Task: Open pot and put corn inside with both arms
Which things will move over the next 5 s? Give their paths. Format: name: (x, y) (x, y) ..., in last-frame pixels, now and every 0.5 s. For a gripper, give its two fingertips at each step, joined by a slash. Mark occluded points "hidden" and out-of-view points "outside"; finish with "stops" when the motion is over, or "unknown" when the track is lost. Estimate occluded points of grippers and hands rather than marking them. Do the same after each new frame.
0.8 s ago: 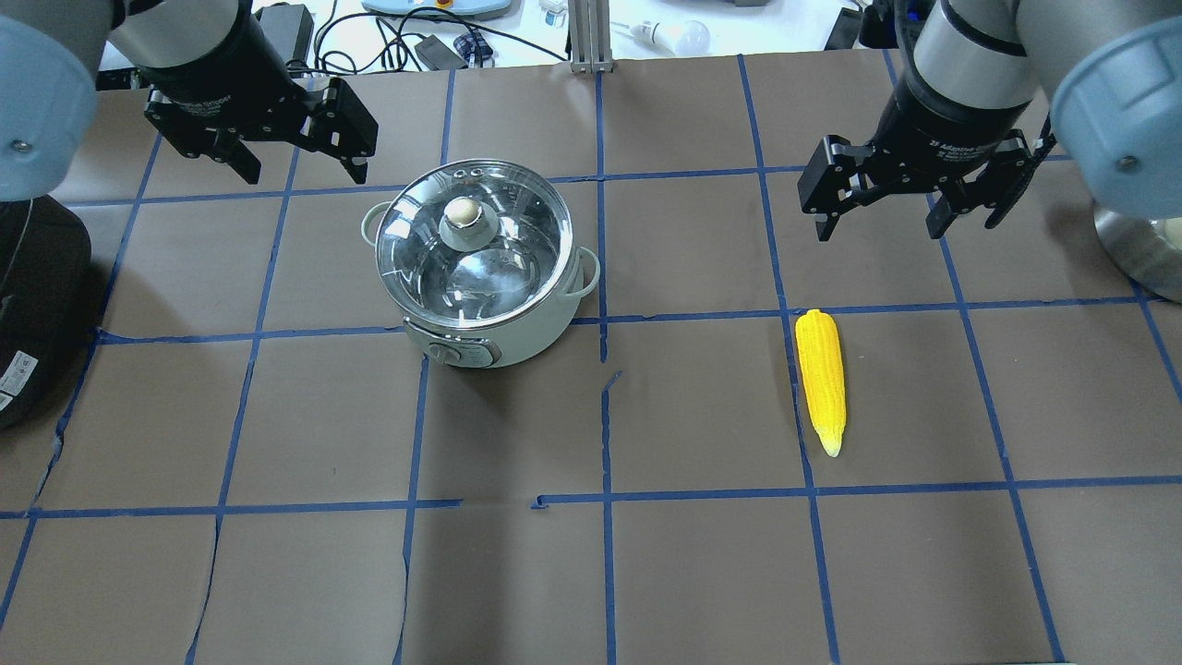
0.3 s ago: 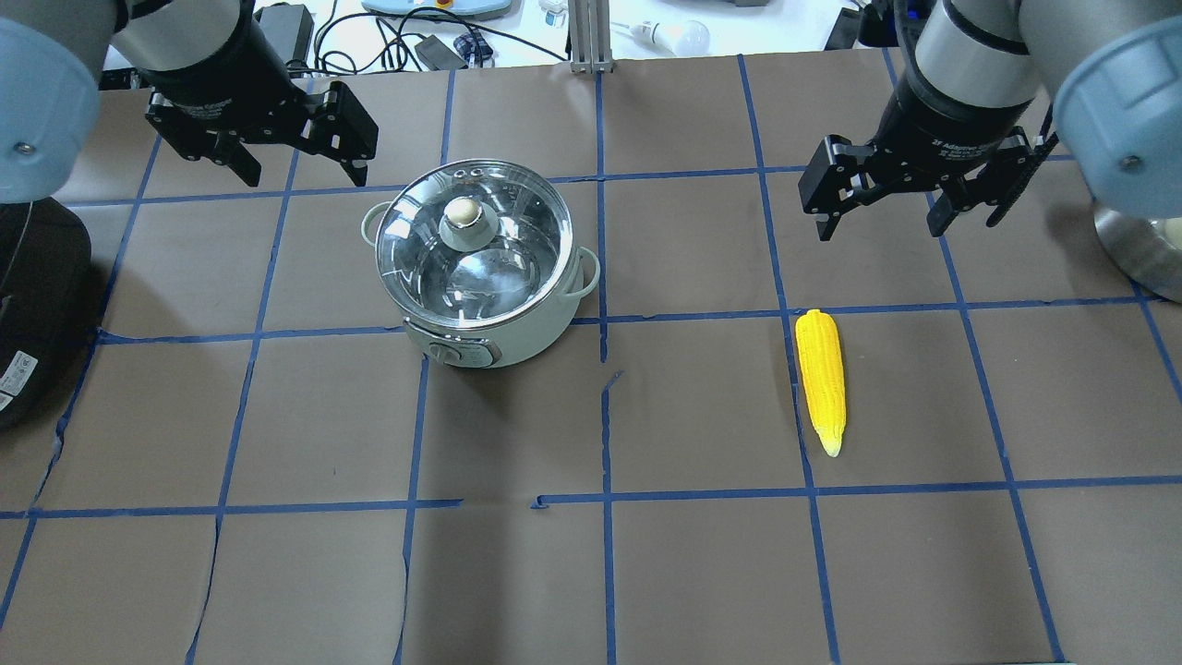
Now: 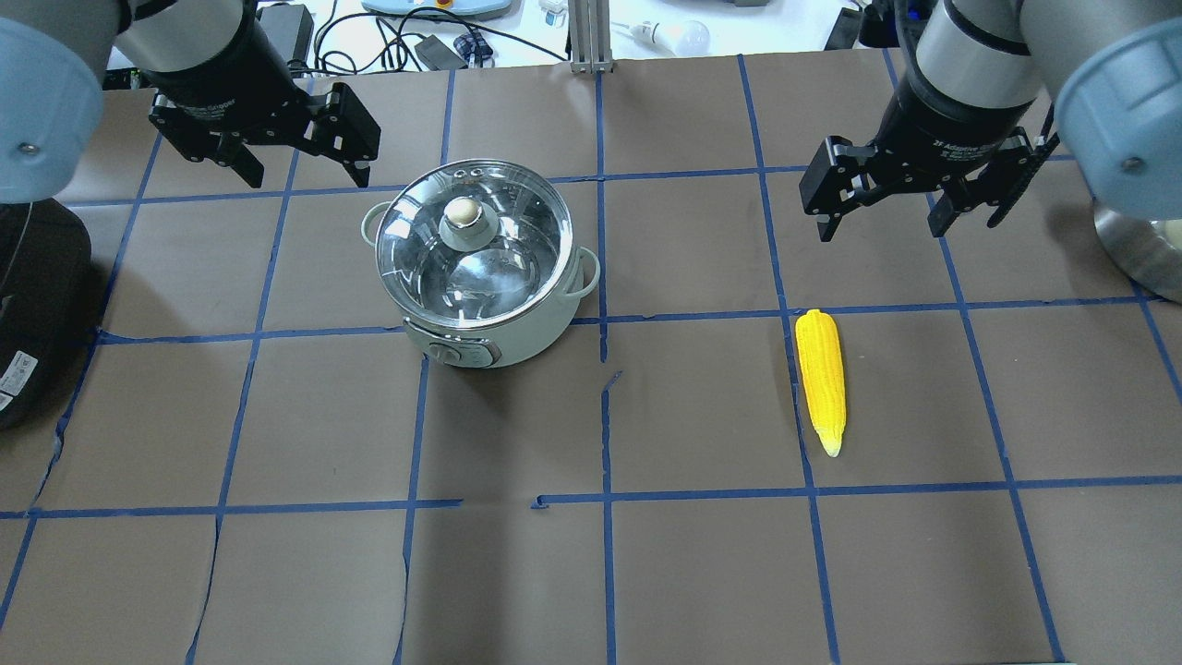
robot's left gripper: (263, 178)/(360, 177) (266, 180)/(363, 178) (266, 180)/(363, 178) (264, 179)/(362, 178) (268, 181)/(365, 179) (279, 183)/(373, 179) (371, 178)/(458, 169) (418, 191)/(496, 184) (430, 213)/(504, 207) (435, 219)/(501, 214) (447, 215)/(486, 213)
robot's right gripper: (827, 233)/(928, 229) (826, 232)/(928, 228) (826, 232)/(928, 228) (826, 232)/(927, 229) (832, 253)/(933, 250) (823, 283)/(912, 284) (801, 335)/(879, 337) (791, 357)/(864, 357) (786, 361)/(856, 360) (792, 363)/(861, 361) (793, 365)/(850, 364)

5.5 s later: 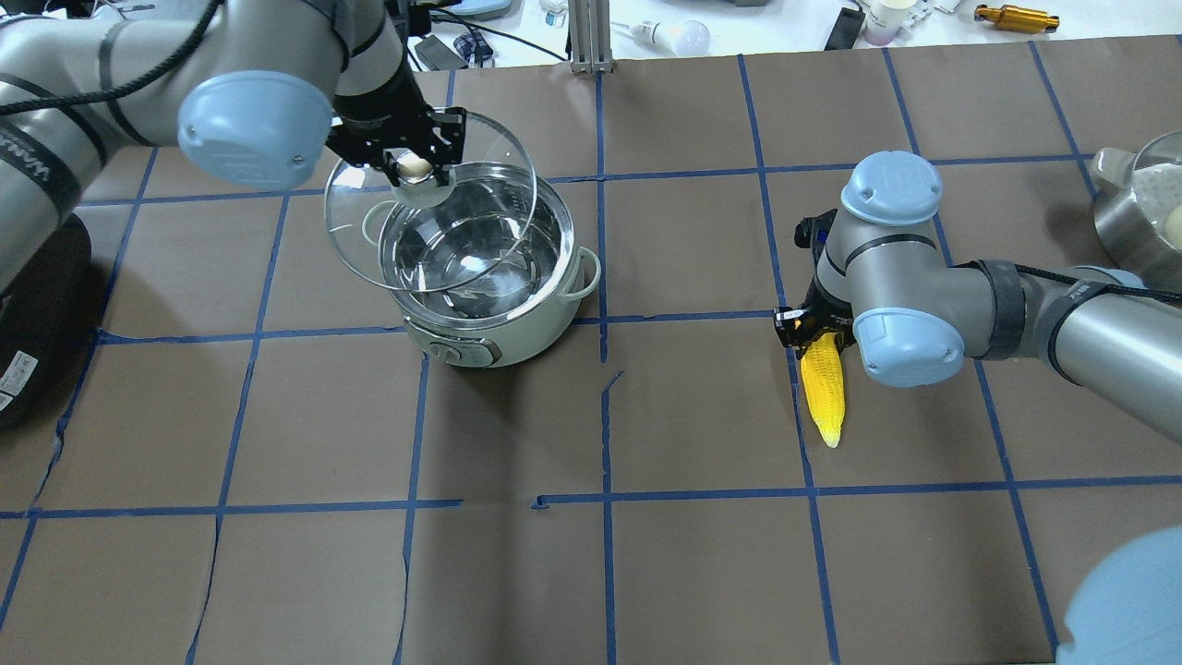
glass pot lid: (430, 199) (266, 206) (237, 243) (228, 284) (230, 293) (234, 298) (237, 302) (238, 300) (244, 295) stops
yellow corn cob: (822, 373) (807, 309) (680, 257) (537, 206) (511, 221) (499, 243) (492, 258) stops
robot's left gripper: (401, 178)/(442, 177) (234, 175)/(276, 173) (174, 242)/(210, 243) (199, 263)/(229, 272) (204, 272)/(234, 279) (207, 277)/(238, 281) (211, 282)/(242, 287) (209, 280)/(240, 284) (179, 237)/(232, 247) (166, 177)/(234, 189) (238, 138)/(324, 142)
robot's right gripper: (802, 352)/(834, 351) (796, 290)/(823, 291) (699, 180)/(729, 185) (535, 164)/(563, 169) (472, 199)/(500, 201) (446, 211)/(506, 208) (454, 192)/(528, 187) (562, 167)/(644, 168) (703, 214)/(794, 218) (806, 232)/(907, 231) (820, 243)/(923, 242)

